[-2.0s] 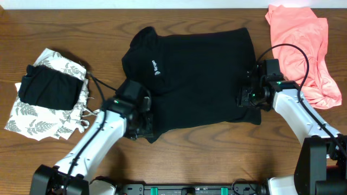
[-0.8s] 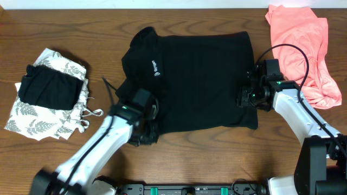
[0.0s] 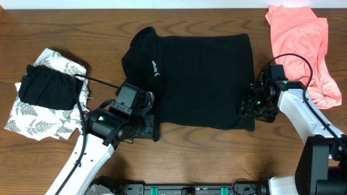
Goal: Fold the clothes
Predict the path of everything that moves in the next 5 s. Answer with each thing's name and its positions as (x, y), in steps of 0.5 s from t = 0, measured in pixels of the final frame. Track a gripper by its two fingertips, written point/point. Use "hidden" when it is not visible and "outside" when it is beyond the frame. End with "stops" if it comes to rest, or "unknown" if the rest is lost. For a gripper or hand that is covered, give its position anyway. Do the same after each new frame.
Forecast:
robot's left gripper: (152, 126)/(153, 126) (151, 126)/(152, 126) (151, 126)/(152, 126) (149, 131)/(150, 131) (147, 133)/(148, 133) (153, 108)/(154, 109) (142, 92)/(154, 95) (136, 108)/(149, 108) (146, 125)/(158, 127) (153, 132)/(162, 135) (153, 134)/(153, 135)
robot's right gripper: (239, 114)/(255, 118) (238, 125)/(250, 130) (242, 125)/(243, 125) (256, 118)/(256, 118) (269, 116)/(269, 116) (266, 98)/(266, 98) (253, 92)/(266, 95) (247, 96)/(264, 100) stops

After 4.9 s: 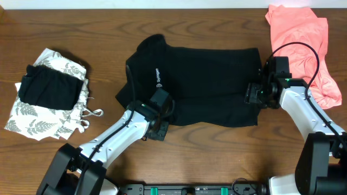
robot's left gripper: (155, 133)/(155, 133) (151, 108)/(152, 108) (140, 83)/(141, 83) (119, 90)/(143, 97) (131, 116)/(151, 119) (141, 113)/(141, 113) (133, 111)/(134, 111) (120, 110)/(133, 111) (134, 90)/(141, 91) (145, 88)/(148, 88) (129, 66)/(148, 68)
robot's right gripper: (246, 96)/(263, 100) (246, 96)/(263, 100) (246, 96)/(263, 100) (246, 99)/(264, 103) (246, 110)/(266, 116) (246, 110)/(261, 115) (266, 114)/(266, 114) (257, 106)/(272, 111) (250, 95)/(259, 98) (245, 101)/(247, 101) (240, 90)/(254, 95)

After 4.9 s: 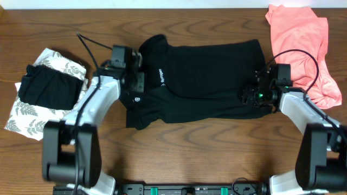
robot's left gripper: (133, 79)/(146, 80) (130, 39)/(150, 42) (137, 38)/(154, 40) (137, 40)/(154, 42) (138, 42)/(153, 44) (138, 43)/(153, 44) (144, 47)/(156, 49) (142, 46)/(152, 47) (146, 49)/(148, 49) (134, 36)/(135, 36) (130, 37)/(144, 38)
robot's right gripper: (240, 95)/(252, 99) (244, 54)/(261, 57) (256, 48)/(268, 55) (253, 36)/(262, 44) (245, 46)/(247, 47) (248, 46)/(248, 46) (245, 47)/(245, 47) (247, 48)/(247, 48) (247, 48)/(247, 48) (248, 50)/(248, 50) (249, 54)/(249, 54)

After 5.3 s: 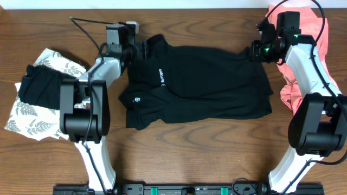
black T-shirt: (196, 84) (196, 84) (196, 84) (196, 85) (195, 90) (194, 93) stops
robot's left gripper: (134, 44)/(149, 45) (140, 48)/(147, 48) (142, 47)/(142, 47) (136, 44)/(136, 44) (127, 57)/(128, 57) (126, 77)/(126, 77) (127, 76)/(129, 76) (129, 71)/(140, 71) (136, 75)/(137, 75) (129, 77)/(129, 77) (129, 72)/(134, 72)
robot's right gripper: (249, 54)/(249, 54) (249, 54)/(249, 54) (251, 53)/(251, 53) (261, 54)/(261, 54) (260, 66)/(260, 66) (262, 80)/(262, 80) (264, 82)/(274, 83) (252, 75)/(268, 77) (247, 73)/(263, 75) stops

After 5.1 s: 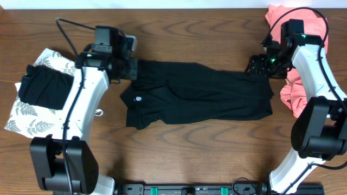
black T-shirt: (194, 94) (196, 94) (197, 95) (197, 95) (197, 95) (197, 95) (197, 95) (197, 95) (205, 97) (214, 99) (218, 96)
robot's left gripper: (135, 68)/(140, 69) (167, 84)/(170, 84) (169, 84)/(171, 85) (168, 86)/(171, 86) (168, 86)/(171, 86) (168, 86)/(171, 86) (168, 86)/(171, 86) (168, 86)/(171, 86) (168, 85)/(171, 86) (168, 85)/(171, 86) (154, 63)/(157, 63)
robot's right gripper: (246, 72)/(266, 75) (255, 85)/(276, 93) (256, 85)/(276, 93) (247, 84)/(262, 88) (254, 89)/(269, 96) (264, 92)/(280, 102) (261, 93)/(277, 101) (251, 93)/(261, 99) (257, 103)/(257, 103) (284, 102)/(284, 102) (291, 69)/(291, 69)

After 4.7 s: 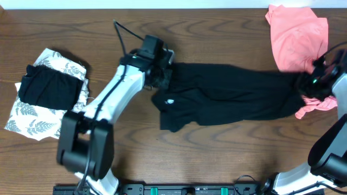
black T-shirt: (225, 96) (213, 96) (202, 96) (195, 96) (192, 96) (192, 96) (193, 96) stops
robot's left gripper: (166, 80)/(169, 80) (146, 59)/(149, 60) (131, 57)/(134, 57) (128, 58)/(132, 58) (134, 71)/(140, 72) (169, 103)/(170, 103) (166, 128)/(167, 128) (171, 115)/(172, 115) (180, 89)/(181, 89) (180, 122)/(181, 122) (177, 129)/(177, 129)
robot's right gripper: (296, 87)/(296, 87) (270, 61)/(271, 61) (190, 68)/(190, 68) (169, 93)/(183, 87) (187, 89)/(203, 83) (196, 98)/(201, 97) (214, 94)/(217, 94) (217, 90)/(228, 89) (206, 88)/(212, 88) (203, 81)/(208, 80) (209, 78)/(215, 77)

